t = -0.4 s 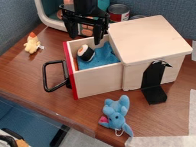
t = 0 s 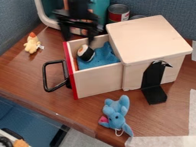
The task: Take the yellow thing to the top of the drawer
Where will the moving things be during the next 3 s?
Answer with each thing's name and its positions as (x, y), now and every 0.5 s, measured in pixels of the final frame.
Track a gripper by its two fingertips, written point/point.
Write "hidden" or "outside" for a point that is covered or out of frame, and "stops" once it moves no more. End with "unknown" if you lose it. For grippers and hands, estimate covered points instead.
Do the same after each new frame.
yellow plush duck: (32, 43) (32, 44) (32, 44) (32, 44) (33, 43) (41, 30) (75, 14)
black robot gripper: (67, 41)/(90, 45) (52, 43)/(72, 47) (36, 46)/(54, 50) (20, 48)/(36, 52) (24, 48)/(32, 50) (34, 34)/(39, 36) (66, 19)/(71, 21)

